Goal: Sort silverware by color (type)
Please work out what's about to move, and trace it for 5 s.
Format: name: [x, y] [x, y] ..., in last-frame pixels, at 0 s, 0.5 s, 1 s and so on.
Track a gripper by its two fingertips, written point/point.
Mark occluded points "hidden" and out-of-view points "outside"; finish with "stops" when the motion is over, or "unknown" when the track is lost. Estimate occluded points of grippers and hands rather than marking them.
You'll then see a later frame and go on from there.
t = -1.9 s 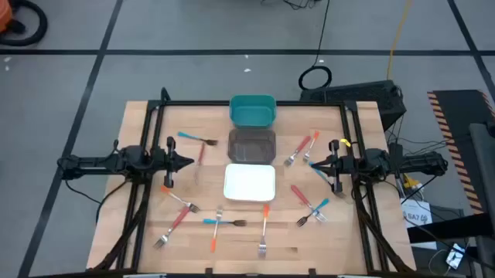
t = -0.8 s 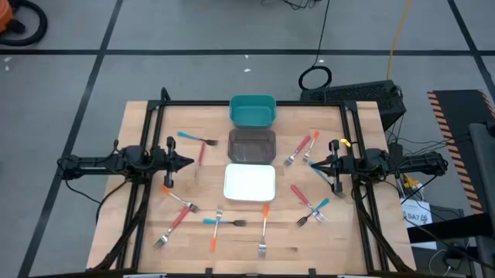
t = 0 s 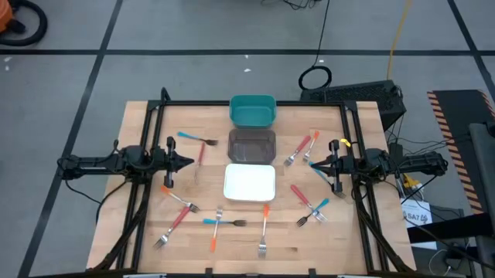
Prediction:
robot's left gripper: [194, 162]/[194, 162] [194, 162]/[194, 162] [194, 162]/[194, 162] [194, 162]/[194, 162] [194, 160]/[194, 160] [192, 158]/[192, 158] [192, 158]/[192, 158] [184, 151]/[184, 151] [178, 138]/[178, 138] [212, 166]/[212, 166] [227, 181]/[227, 181]
robot's right gripper: [311, 167]/[311, 166] [311, 167]/[311, 166] [311, 167]/[311, 166] [311, 166]/[311, 166] [311, 165]/[311, 165] [316, 155]/[316, 155] [308, 149]/[308, 149] [298, 161]/[298, 161] [298, 169]/[298, 169] [296, 177]/[296, 177] [298, 186]/[298, 186]

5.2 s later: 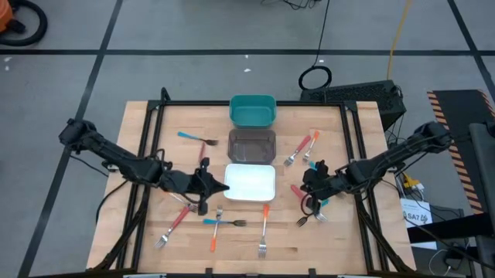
pink-handled fork: [309, 203] [309, 203] [309, 203] [308, 203] [306, 201] [302, 202] [299, 204] [295, 206] [289, 206] [281, 202] [275, 202]
blue-handled fork: [312, 212] [312, 212] [312, 212] [311, 207] [310, 201] [308, 194] [305, 185] [303, 177] stops
robot's left gripper: [230, 189]/[230, 189] [232, 195]/[232, 195] [232, 196]/[232, 196] [232, 196]/[232, 196] [233, 197]/[233, 197] [235, 197]/[235, 197] [236, 196]/[236, 196] [236, 196]/[236, 196] [237, 196]/[237, 196] [240, 192]/[240, 197] [245, 191]/[245, 206]
robot's right gripper: [301, 190]/[301, 189] [304, 201]/[305, 195] [302, 204]/[304, 193] [303, 201]/[305, 195] [301, 199]/[302, 197] [294, 199]/[294, 197] [291, 201]/[291, 199] [290, 209]/[290, 206] [285, 205]/[285, 202] [272, 202]/[272, 199] [267, 203]/[267, 200]

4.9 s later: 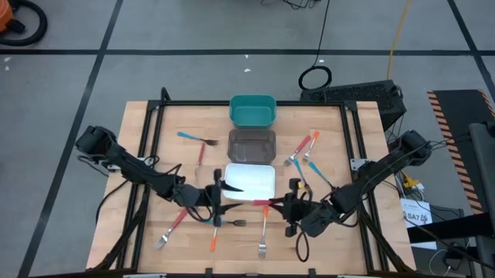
pink-handled fork: [277, 202] [268, 201] [259, 200] [259, 200] [259, 201] [260, 198] [261, 192] [262, 190] [263, 191] [265, 189] [266, 186]
robot's left gripper: [244, 192]/[244, 204] [247, 193]/[246, 210] [246, 194]/[245, 211] [246, 196]/[245, 208] [246, 201]/[246, 206] [246, 200]/[246, 205] [248, 191]/[248, 196] [251, 187]/[251, 192] [251, 189]/[251, 194] [251, 187]/[251, 195] [250, 180]/[251, 195]
robot's right gripper: [269, 203]/[269, 200] [260, 201]/[261, 199] [252, 200]/[253, 197] [252, 201]/[252, 198] [252, 202]/[252, 199] [252, 202]/[253, 194] [261, 198]/[261, 187] [260, 192]/[262, 181] [260, 193]/[261, 187] [260, 187]/[261, 185] [263, 185]/[264, 183]

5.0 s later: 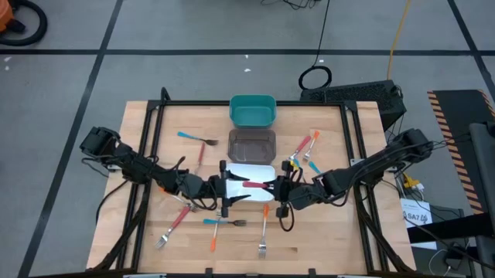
pink-handled fork: [266, 186] [271, 184] [272, 178] [271, 171] [269, 163] [267, 155] [266, 148] [265, 144] [264, 141] [263, 139] [256, 136]
robot's left gripper: [250, 180]/[251, 195] [243, 173]/[246, 188] [235, 170]/[239, 183] [234, 168]/[238, 181] [236, 162]/[241, 174] [238, 172]/[242, 185] [240, 166]/[244, 180] [245, 160]/[248, 173] [248, 169]/[249, 183] [227, 161]/[227, 170] [215, 154]/[217, 161]
robot's right gripper: [263, 185]/[264, 183] [269, 183]/[269, 180] [269, 178]/[269, 175] [269, 171]/[269, 169] [268, 161]/[268, 158] [264, 154]/[264, 151] [263, 146]/[263, 144] [263, 145]/[263, 143] [266, 147]/[266, 144] [262, 140]/[262, 138] [250, 127]/[250, 124]

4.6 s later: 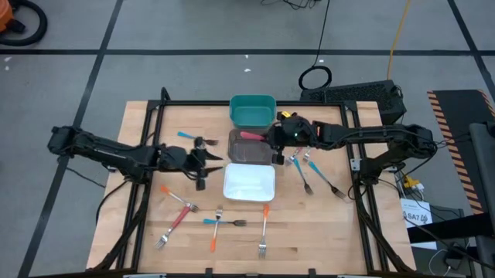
pink-handled fork: [263, 139] [255, 135] [248, 133] [249, 139] [250, 144] [251, 143] [253, 142] [254, 143] [254, 145] stops
robot's right gripper: [259, 138]/[259, 136] [248, 127]/[248, 125] [247, 136]/[248, 134] [247, 143]/[247, 141] [248, 145]/[248, 143] [249, 145]/[250, 142] [253, 143]/[253, 141] [254, 145]/[255, 142] [254, 146]/[254, 141] [252, 143]/[253, 137] [274, 157]/[275, 151]

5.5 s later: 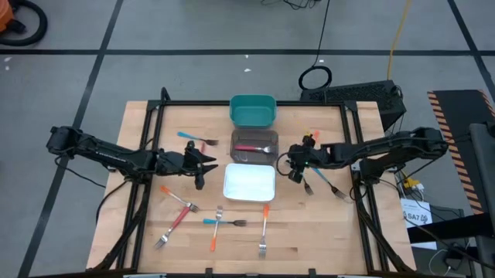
pink-handled fork: [298, 151] [298, 151] [298, 150] [297, 149] [296, 147] [294, 145] [288, 147] [276, 153] [264, 161] [257, 169] [256, 172]
robot's left gripper: [217, 160]/[218, 166] [217, 159]/[219, 165] [217, 159]/[219, 165] [217, 159]/[219, 165] [217, 159]/[219, 165] [217, 159]/[219, 165] [218, 159]/[220, 164] [219, 156]/[221, 162] [229, 157]/[231, 168] [246, 156]/[249, 170] [252, 159]/[254, 167]
robot's right gripper: [287, 160]/[289, 155] [286, 166]/[288, 161] [284, 165]/[286, 160] [286, 159]/[286, 159] [285, 159]/[285, 158] [284, 153]/[284, 153] [283, 149]/[283, 149] [277, 158]/[277, 158] [275, 178]/[275, 178] [269, 183]/[269, 183] [269, 183]/[269, 183]

